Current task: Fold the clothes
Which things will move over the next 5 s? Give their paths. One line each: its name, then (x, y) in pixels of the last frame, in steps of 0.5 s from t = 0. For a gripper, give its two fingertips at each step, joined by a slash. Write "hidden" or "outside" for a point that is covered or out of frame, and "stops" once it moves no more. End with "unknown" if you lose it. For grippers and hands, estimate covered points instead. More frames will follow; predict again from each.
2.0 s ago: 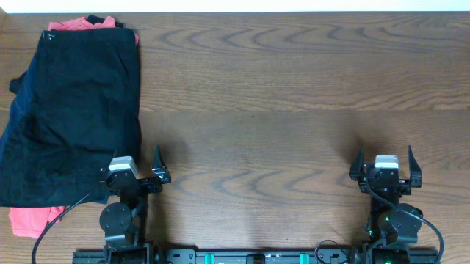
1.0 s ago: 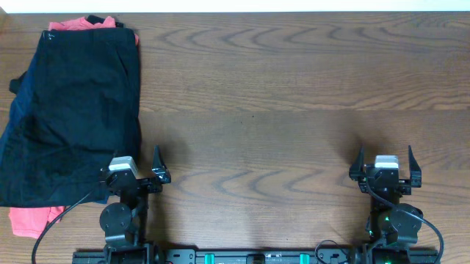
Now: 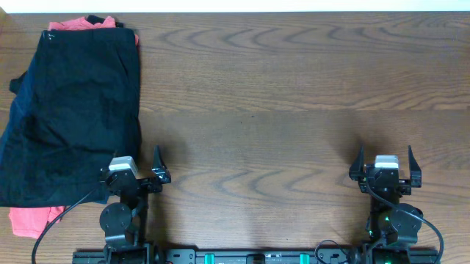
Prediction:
robot's left gripper: (120, 152)/(157, 147) (120, 152)/(157, 147) (120, 152)/(157, 147) (120, 152)/(157, 147) (120, 152)/(157, 147) (122, 153)/(157, 146) (114, 134)/(151, 124) (110, 101)/(150, 89) (115, 97)/(153, 86) (105, 47)/(144, 37) (112, 66)/(138, 60)
robot's right gripper: (363, 148)/(408, 147) (363, 148)/(408, 147) (363, 148)/(408, 147) (363, 148)/(408, 147) (359, 147)/(404, 146) (336, 148)/(379, 136) (333, 117)/(376, 95) (327, 74)/(361, 58) (322, 74)/(352, 65) (323, 75)/(353, 67) (323, 84)/(354, 79)

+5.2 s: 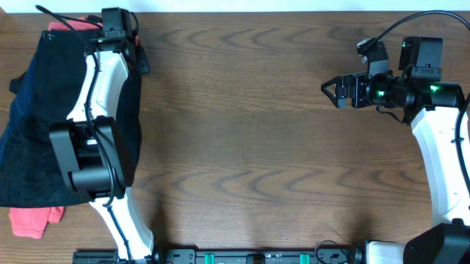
black shorts: (76, 123) (76, 123) (76, 123) (76, 123) (132, 127) (187, 131) (216, 127) (239, 122) stops
robot's left gripper: (117, 70)/(137, 66) (118, 72)/(137, 70) (105, 75)/(122, 72) (111, 73)/(111, 73) (141, 31)/(142, 31) (269, 53)/(270, 53) (313, 46)/(314, 46) (270, 46)/(307, 49) (159, 61)/(197, 53) (158, 73)/(195, 64) (159, 74)/(195, 65)
robot's right gripper: (323, 87)/(353, 81) (324, 86)/(354, 81) (325, 84)/(355, 78) (325, 82)/(355, 78) (332, 81)/(359, 78) (374, 84)/(407, 86) (380, 86)/(414, 90) (380, 87)/(414, 90) (340, 117)/(369, 119) (335, 126)/(356, 130) (332, 124)/(346, 129)

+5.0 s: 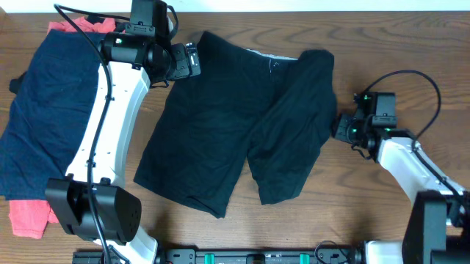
black shorts: (239, 122) (239, 122) (244, 124) (263, 132) (263, 132) (263, 132) (267, 128) (297, 118) (332, 109) stops
robot's left gripper: (159, 74)/(195, 65) (159, 74)/(195, 66) (159, 74)/(195, 66) (159, 74)/(195, 66) (159, 75)/(195, 66) (159, 75)/(195, 66) (159, 75)/(195, 66) (159, 75)/(195, 66) (171, 89)/(207, 83) (196, 102)/(230, 98) (203, 106)/(235, 103)
robot's right gripper: (332, 124)/(346, 129) (326, 125)/(332, 127) (342, 135)/(342, 135) (350, 120)/(353, 121) (333, 95)/(356, 96) (315, 86)/(342, 82) (313, 83)/(339, 80) (372, 76)/(397, 84) (384, 75)/(411, 92) (367, 48)/(405, 59) (360, 56)/(399, 64)

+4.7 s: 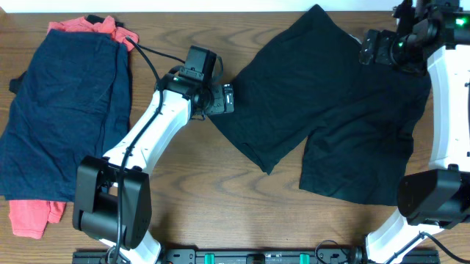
black shorts: (332, 109) (332, 109) (332, 109) (332, 108) (313, 104) (291, 100) stops
robot's left gripper: (197, 106)/(230, 102) (210, 109)/(240, 108) (213, 107)/(242, 107) (222, 108)/(225, 108) (189, 68)/(193, 68) (158, 52)/(188, 45) (167, 108)/(203, 108) (206, 131)/(235, 148) (232, 147)/(250, 164) (231, 153)/(240, 163) (228, 153)/(245, 169)
robot's right gripper: (359, 55)/(397, 65) (360, 56)/(399, 64) (360, 56)/(399, 64) (359, 56)/(399, 64) (359, 54)/(399, 62) (359, 55)/(399, 62) (360, 55)/(399, 62) (360, 55)/(399, 63) (364, 63)/(405, 70) (369, 67)/(411, 73) (370, 66)/(412, 72)

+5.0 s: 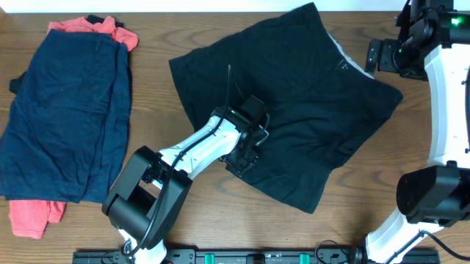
black shorts: (291, 100) (291, 100) (291, 100) (291, 100) (286, 100) (275, 99) (262, 98) (249, 96) (244, 95) stops
robot's left gripper: (228, 153)/(245, 169) (236, 160)/(244, 168) (237, 162)/(237, 163) (230, 158)/(241, 168) (233, 168)/(234, 169) (195, 132)/(196, 132) (153, 126)/(162, 130) (160, 126)/(191, 131) (190, 182)/(221, 180) (194, 193)/(215, 182) (192, 184)/(211, 175)
robot's right gripper: (370, 66)/(412, 72) (370, 66)/(412, 72) (370, 66)/(412, 72) (370, 66)/(412, 72) (370, 67)/(412, 73) (369, 67)/(411, 73) (365, 65)/(406, 72) (365, 73)/(408, 80) (340, 109)/(380, 118) (329, 123)/(361, 138) (329, 120)/(361, 135)

